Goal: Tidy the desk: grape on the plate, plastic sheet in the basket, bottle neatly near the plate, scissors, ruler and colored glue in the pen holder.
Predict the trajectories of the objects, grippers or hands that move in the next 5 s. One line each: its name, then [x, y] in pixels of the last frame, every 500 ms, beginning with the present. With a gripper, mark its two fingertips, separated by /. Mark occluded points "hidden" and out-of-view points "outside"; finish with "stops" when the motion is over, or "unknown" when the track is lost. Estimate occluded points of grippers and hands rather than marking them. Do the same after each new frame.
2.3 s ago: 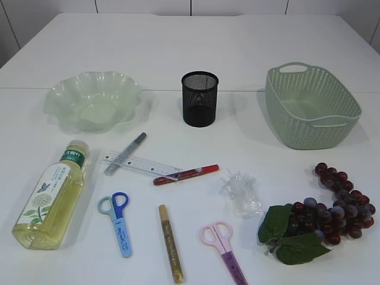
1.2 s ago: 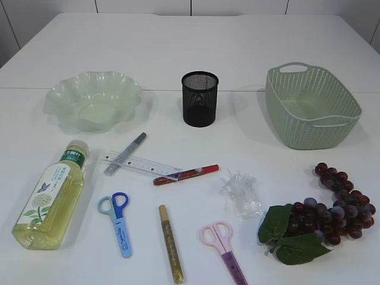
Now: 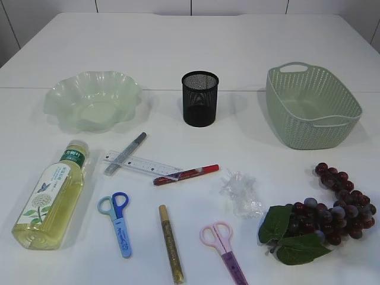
robot's right gripper: outside outside [358, 145]/outside [347, 170]/outside [341, 187]/[374, 185] [337, 188]/[369, 186] [338, 197]/[369, 194] [337, 197]/[367, 194] [340, 197]/[371, 192] [337, 200]/[367, 196] [344, 200]/[359, 198]

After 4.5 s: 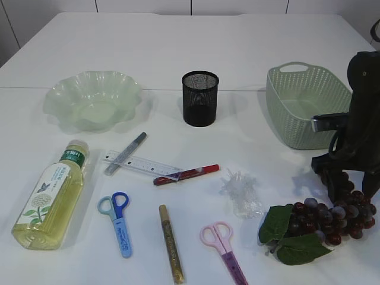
bunch of purple grapes with leaves: [321, 220] [321, 220] [321, 221] [322, 217] [327, 196] [336, 175] [330, 148] [314, 123] [278, 113] [262, 97] [247, 83]
robot's left gripper: outside outside outside outside outside outside outside outside/[2, 100] [69, 74]/[85, 87] [155, 79]/[168, 94] [202, 106]/[221, 129]
robot's right gripper: [337, 200]/[367, 196] [344, 200]/[360, 198] [341, 201]/[348, 200] [345, 183]/[353, 183] [345, 140]/[353, 141] [349, 121]/[357, 122] [349, 65]/[357, 67] [323, 49]/[331, 52] [277, 35]/[284, 39] outside/[256, 2] outside

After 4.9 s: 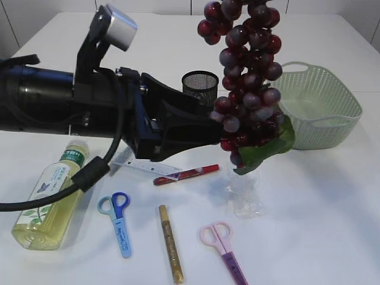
bunch of purple grapes with leaves: [248, 83] [245, 81] [242, 79] [246, 75] [242, 77] [239, 80] [236, 82] [237, 86] [224, 93] [172, 98] [110, 102]
robot's left gripper: [201, 108]/[218, 131] [211, 87]/[231, 108] [222, 81]/[240, 101] [224, 62]/[245, 82] [257, 65]/[281, 86] [265, 65]/[280, 77] [271, 68]/[278, 74] [273, 70]/[279, 75] [258, 73]/[265, 77] [209, 110]/[215, 116] [144, 117]/[151, 120]
robot's right gripper: outside outside outside outside outside outside outside outside outside [260, 17]/[291, 27] [297, 55]/[334, 58]

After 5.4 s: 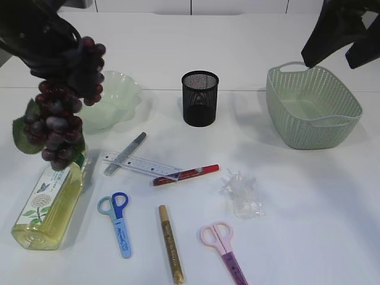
bunch of purple grapes with leaves: [61, 105] [46, 40] [57, 44] [73, 61] [85, 74] [87, 86] [86, 92] [86, 97] stops
robot's left gripper: [86, 92]/[95, 95] [55, 4]/[65, 6] [65, 6]/[73, 8] [84, 40]/[91, 41] [93, 54]/[102, 55] [89, 63]/[103, 66] [85, 64]/[105, 67] [84, 69]/[103, 72] [77, 51]/[99, 54] [53, 50]/[78, 54] [28, 80]/[54, 80]
robot's right gripper: [308, 61]/[347, 62] [314, 61]/[355, 63] [315, 61]/[355, 63] [321, 61]/[362, 61] [325, 61]/[365, 60] [326, 61]/[367, 60] [331, 61]/[372, 59] [336, 62]/[377, 58] [340, 62]/outside [340, 62]/outside [327, 61]/[368, 60]

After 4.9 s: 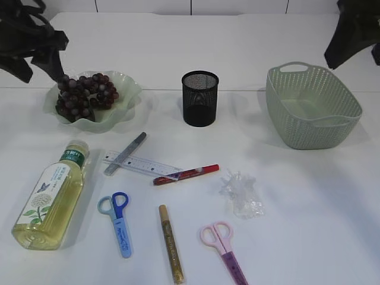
robot's left gripper: [33, 76]/[59, 77] [23, 88]/[49, 89] [31, 87]/[56, 87] [23, 71]/[49, 70] stops
robot's right gripper: [332, 62]/[373, 59] [314, 92]/[354, 93] [273, 117]/[314, 119] [251, 160]/[287, 154] [231, 160]/[264, 155] [223, 178]/[254, 174] [220, 180]/[250, 175] [229, 185]/[259, 178] [227, 185]/[257, 179] [227, 192]/[257, 185] [235, 191]/[251, 187]

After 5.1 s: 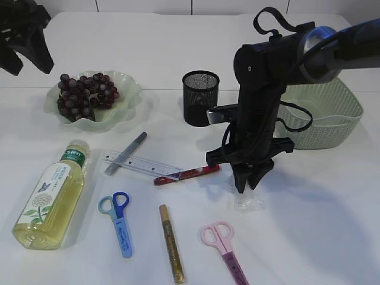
crumpled clear plastic sheet: [245, 189] [252, 190] [249, 145] [246, 90] [304, 56] [329, 62] [323, 93] [318, 113] stops
robot's left gripper: [24, 69]/[50, 68] [27, 70]/[52, 68] [27, 70]/[52, 68] [28, 70]/[53, 68] [28, 70]/[53, 68] [28, 70]/[53, 68] [28, 70]/[53, 68] [27, 70]/[53, 67] [10, 96]/[47, 92] [12, 126]/[51, 124] [31, 154]/[67, 157]
robot's right gripper: [239, 189]/[250, 187] [253, 190]/[253, 190] [252, 160]/[253, 160] [252, 85]/[253, 85] [325, 51]/[326, 51] [337, 60]/[338, 60] [332, 60]/[345, 60] [325, 61]/[349, 60] [320, 91]/[344, 92] [346, 123]/[374, 126] [360, 118]/outside

